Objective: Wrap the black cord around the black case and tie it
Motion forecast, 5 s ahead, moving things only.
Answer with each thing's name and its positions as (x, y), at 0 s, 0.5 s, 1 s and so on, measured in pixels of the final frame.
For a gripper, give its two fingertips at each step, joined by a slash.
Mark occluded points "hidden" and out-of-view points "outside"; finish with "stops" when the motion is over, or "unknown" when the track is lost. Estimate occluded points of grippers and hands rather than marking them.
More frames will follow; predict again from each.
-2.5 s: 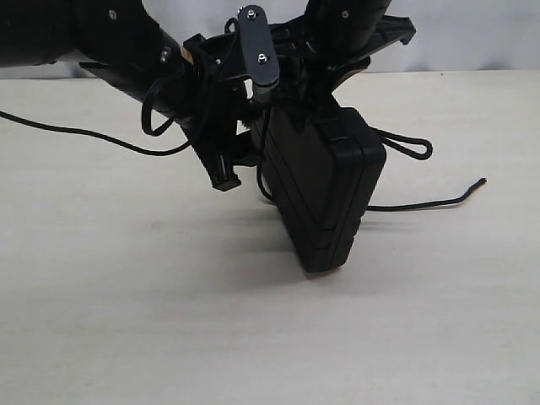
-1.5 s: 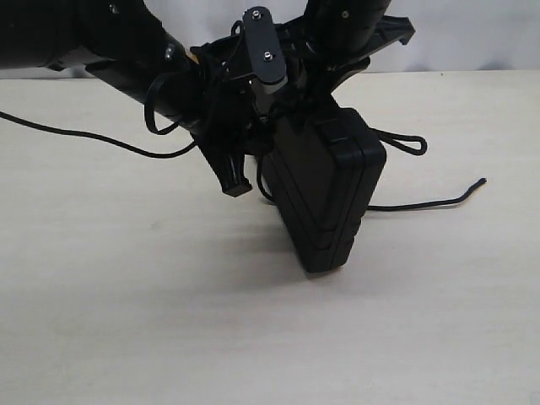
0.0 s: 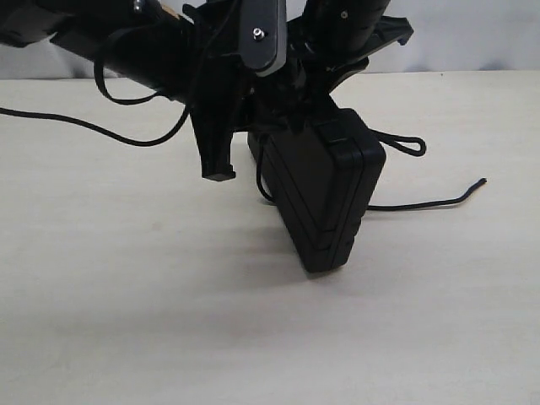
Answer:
black case: (317, 180) (317, 180) (317, 180) (316, 179) (313, 178) (312, 178) (313, 178) (310, 177) (300, 174) (282, 175) (235, 208)
black cord: (354, 169) (354, 169) (354, 169) (354, 169) (354, 168) (353, 167) (355, 167) (354, 167) (348, 168) (340, 169) (299, 194)
robot's left gripper: (282, 101)/(283, 129) (294, 114)/(295, 120) (299, 135)/(300, 140) (295, 147)/(296, 152) (276, 135)/(275, 141) (273, 98)/(273, 101) (279, 105)/(279, 105) (297, 112)/(297, 112) (279, 106)/(279, 106) (247, 119)/(247, 119) (209, 106)/(209, 106)
robot's right gripper: (299, 93)/(319, 91) (298, 94)/(318, 91) (298, 94)/(318, 91) (290, 86)/(315, 83) (290, 86)/(315, 83) (285, 91)/(310, 88) (285, 90)/(310, 87) (284, 87)/(309, 85) stops

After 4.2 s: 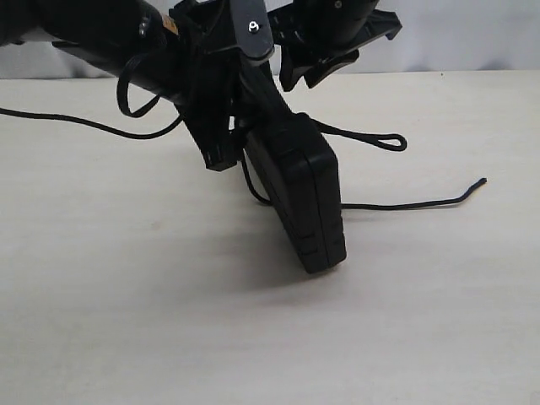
black case: (292, 172) (275, 177) (208, 228) stops
black cord: (346, 168) (336, 170) (274, 211) (272, 212) (277, 211) (278, 197) (270, 218) stops
robot's left gripper: (257, 111)/(257, 111) (230, 114)/(230, 114) (203, 158)/(203, 163) (159, 177)/(158, 210) (199, 224)/(192, 263) (214, 172)/(214, 177) (227, 156)/(235, 200) (170, 190)/(160, 237) (160, 208)/(153, 240) (166, 202)/(163, 227) (129, 181)/(142, 204)
robot's right gripper: (281, 86)/(306, 83) (281, 88)/(305, 84) (289, 77)/(314, 73) (400, 120)/(423, 117) (387, 145)/(409, 144) (385, 141)/(407, 140) (385, 141)/(407, 140) (386, 143)/(408, 142) (389, 161)/(411, 159) (393, 166)/(414, 163) (390, 168)/(412, 165)

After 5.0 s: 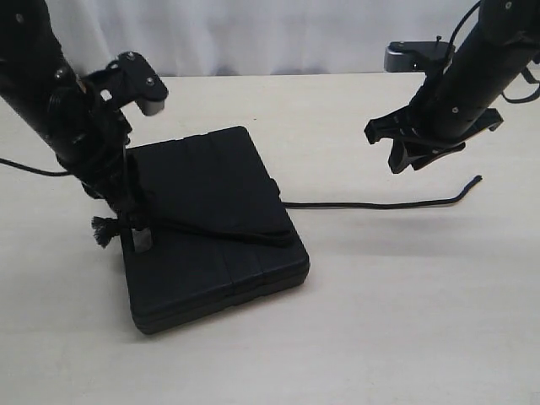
black cord: (270, 218) (270, 218) (275, 207) (280, 195) (280, 195) (277, 196) (263, 199) (253, 202) stops
robot's left gripper: (129, 181)/(142, 204) (160, 200)/(158, 235) (166, 214)/(166, 216) (185, 190)/(185, 191) (185, 190)/(186, 191) (186, 190)/(187, 191) (188, 189)/(188, 191) (191, 187)/(192, 188) (189, 180)/(189, 181) (191, 185)/(192, 187) (194, 191)/(194, 193)
robot's right gripper: (390, 168)/(412, 165) (390, 167)/(411, 165) (390, 167)/(411, 165) (451, 181)/(473, 184) (476, 180)/(494, 192) (447, 185)/(454, 191) (369, 175)/(371, 175) (313, 208)/(314, 207) (308, 215)/(309, 214) (302, 202)/(303, 201) (311, 197)/(312, 196)

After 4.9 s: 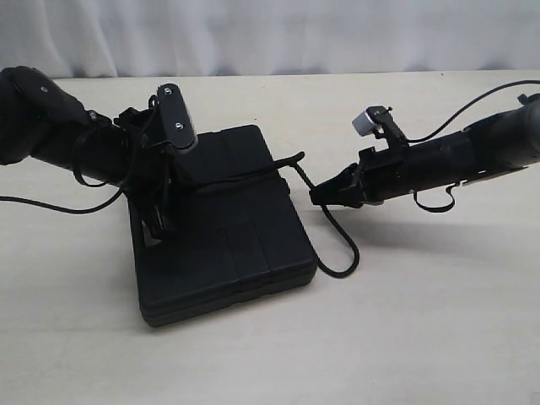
black cord: (252, 201) (250, 202) (247, 199) (244, 196) (241, 195) (241, 199) (241, 204) (241, 207) stops
robot's left gripper: (193, 188)/(193, 189) (197, 196)/(197, 198) (204, 181)/(200, 229) (205, 101)/(229, 144) (263, 124)/(283, 136) (267, 131)/(281, 138) (275, 136)/(275, 136) (262, 130)/(265, 131) (261, 132)/(264, 133) (266, 137)/(268, 139) (266, 136)/(269, 138)
robot's right gripper: (311, 198)/(312, 197) (302, 181)/(303, 181) (299, 177)/(300, 177) (297, 176)/(298, 175) (290, 168)/(291, 167) (272, 178)/(273, 177) (270, 177)/(276, 166) (275, 180)/(282, 166) (314, 187)/(324, 171) (334, 193)/(346, 175) (304, 214)/(314, 193)

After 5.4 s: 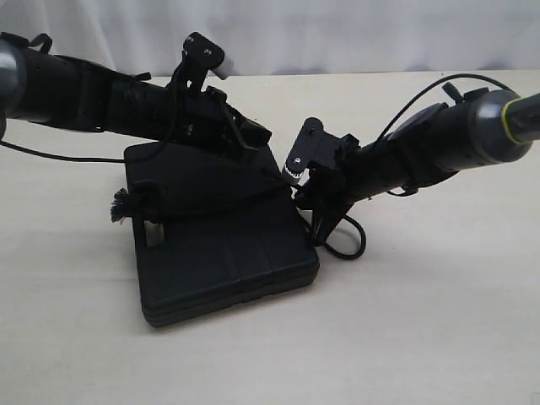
robot's left gripper: (266, 136)/(269, 138) (266, 142)/(269, 145) (261, 146)/(272, 174) (264, 149)/(271, 158) (255, 154)/(267, 174) (267, 158)/(278, 178) (264, 158)/(278, 190) (259, 155)/(270, 179) (269, 145)/(280, 170) (281, 153)/(290, 178) (281, 170)/(281, 170)
robot's right gripper: (295, 206)/(296, 203) (293, 194)/(294, 191) (292, 194)/(293, 192) (289, 197)/(290, 194) (288, 198)/(289, 196) (284, 201)/(285, 199) (284, 201)/(285, 199) (284, 201)/(285, 199) (283, 202)/(284, 199) (283, 202)/(284, 199) (281, 200)/(284, 193)

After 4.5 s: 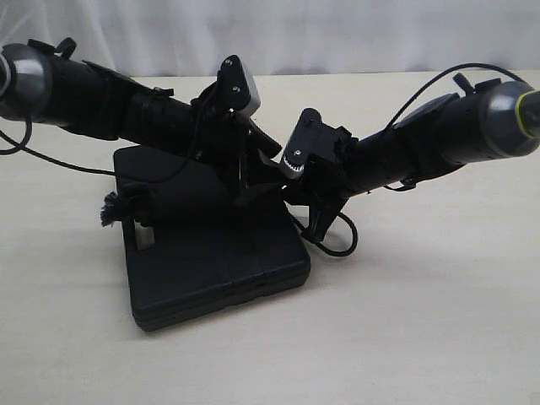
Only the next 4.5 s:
robot's left gripper: (281, 153)/(290, 178) (281, 170)/(281, 170) (276, 148)/(276, 148) (276, 133)/(276, 133) (210, 91)/(210, 91) (120, 76)/(120, 76) (125, 77)/(125, 77) (125, 77)/(125, 77) (127, 77)/(127, 77) (130, 77)/(130, 77)
robot's right gripper: (283, 202)/(284, 199) (281, 200)/(284, 193) (278, 190)/(293, 160) (281, 174)/(299, 143) (269, 195)/(282, 163) (252, 189)/(267, 154) (270, 178)/(275, 167) (265, 158)/(281, 137) (305, 154)/(327, 145) (315, 214)/(332, 187)

